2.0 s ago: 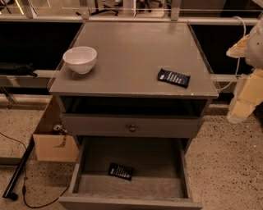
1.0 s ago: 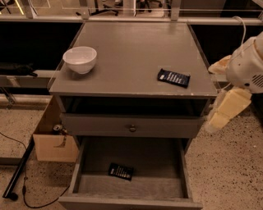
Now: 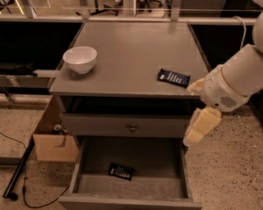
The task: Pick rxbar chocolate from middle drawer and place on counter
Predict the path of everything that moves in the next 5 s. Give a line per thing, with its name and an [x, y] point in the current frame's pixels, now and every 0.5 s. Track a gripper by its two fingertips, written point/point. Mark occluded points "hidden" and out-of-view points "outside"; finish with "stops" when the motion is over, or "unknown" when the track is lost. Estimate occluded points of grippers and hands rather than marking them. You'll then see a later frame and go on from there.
robot gripper with yellow fingers: [187, 89]/[187, 144] [166, 108]/[164, 159] [160, 119]/[156, 167] [160, 125]/[152, 172] [160, 133]/[149, 176] [159, 135]/[148, 177] [156, 142]/[144, 182] [149, 149]/[137, 186] [147, 152]/[136, 188] [143, 155]/[132, 189] [137, 156]/[126, 188]

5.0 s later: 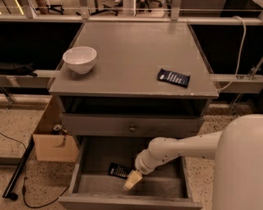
black rxbar chocolate: [121, 171] [121, 171] [121, 171] [121, 171] [119, 174] [118, 176] [117, 178] [124, 174] [128, 171] [132, 169] [139, 165]
robot gripper with yellow fingers: [137, 156]/[126, 188] [134, 158]/[123, 189] [131, 160]/[120, 189] [127, 162]/[118, 188] [124, 166]/[117, 184] [122, 170]/[118, 181] [121, 171]/[118, 183] [126, 167]/[125, 173] [129, 165]/[129, 168] [133, 163]/[133, 166] [140, 159]/[140, 162]

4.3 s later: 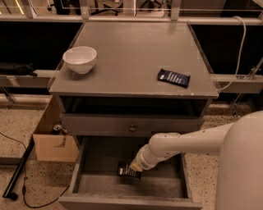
black rxbar chocolate: [130, 170] [137, 167] [143, 163] [148, 160] [148, 158] [155, 154] [164, 141] [165, 133] [161, 118] [157, 105] [152, 96]
robot gripper with yellow fingers: [131, 164]/[131, 167] [138, 161]/[137, 164] [145, 157]/[144, 160] [149, 154]/[148, 157] [150, 152]/[149, 155] [157, 148]/[157, 152] [168, 135]/[166, 139] [168, 127]/[167, 131] [164, 111]/[163, 115] [160, 98]/[159, 102] [155, 89]/[154, 94]

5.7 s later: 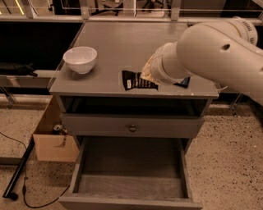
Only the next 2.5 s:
black rxbar chocolate: [140, 81] [137, 75] [131, 74] [127, 75] stops
robot gripper with yellow fingers: [142, 73]/[141, 77] [138, 66]/[137, 70] [133, 65]/[131, 68] [128, 66]/[127, 69] stops

